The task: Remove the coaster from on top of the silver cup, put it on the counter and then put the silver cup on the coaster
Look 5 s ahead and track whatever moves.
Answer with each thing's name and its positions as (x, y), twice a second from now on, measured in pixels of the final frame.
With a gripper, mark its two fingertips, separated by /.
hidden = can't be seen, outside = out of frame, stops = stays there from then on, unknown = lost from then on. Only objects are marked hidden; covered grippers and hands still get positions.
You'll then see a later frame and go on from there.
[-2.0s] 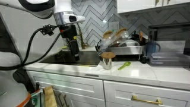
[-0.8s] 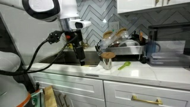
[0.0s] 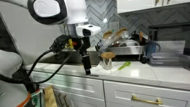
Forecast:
gripper: (89, 74)/(85, 65) (100, 73)/(93, 63) (108, 65)/(99, 56) (106, 65)/(98, 54) (108, 63)/(101, 51) (112, 64)/(106, 51) (115, 65)/(109, 52) (114, 67)/(109, 53) (116, 64)/(112, 51) (115, 62)/(113, 51) (114, 59)/(114, 55)

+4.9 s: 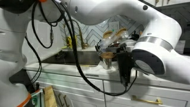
round brown coaster: (108, 55) (108, 55) (108, 55) (108, 54) (109, 52) (115, 48) (130, 62) (134, 68) (135, 71) (135, 72) (136, 73)
gripper: (114, 60)/(113, 54) (114, 60)/(114, 53) (113, 59)/(113, 54) (113, 56)/(113, 54) (114, 53)/(114, 51) (122, 48)/(121, 46) (138, 63)/(137, 61) (141, 70)/(140, 68) (140, 72)/(140, 69) (149, 80)/(145, 68) (136, 72)/(129, 59)

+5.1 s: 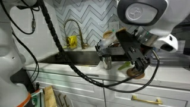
silver cup: (107, 62) (107, 62) (107, 62) (107, 62) (109, 61) (115, 59) (122, 59) (129, 65) (133, 65) (135, 66) (136, 65)
gripper: (133, 71)/(126, 57) (116, 60)/(107, 51) (118, 62)/(108, 54) (115, 64)/(109, 60) (112, 62)/(112, 62) (114, 60)/(114, 60) (128, 56)/(128, 56) (137, 65)/(136, 65) (140, 65)/(139, 65) (141, 67)/(140, 66) (142, 67)/(140, 66)

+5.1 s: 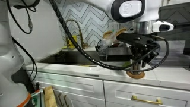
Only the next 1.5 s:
gripper: (143, 67)/(138, 65) (150, 64)/(136, 57) (153, 51)/(137, 47) (148, 33)/(133, 32)

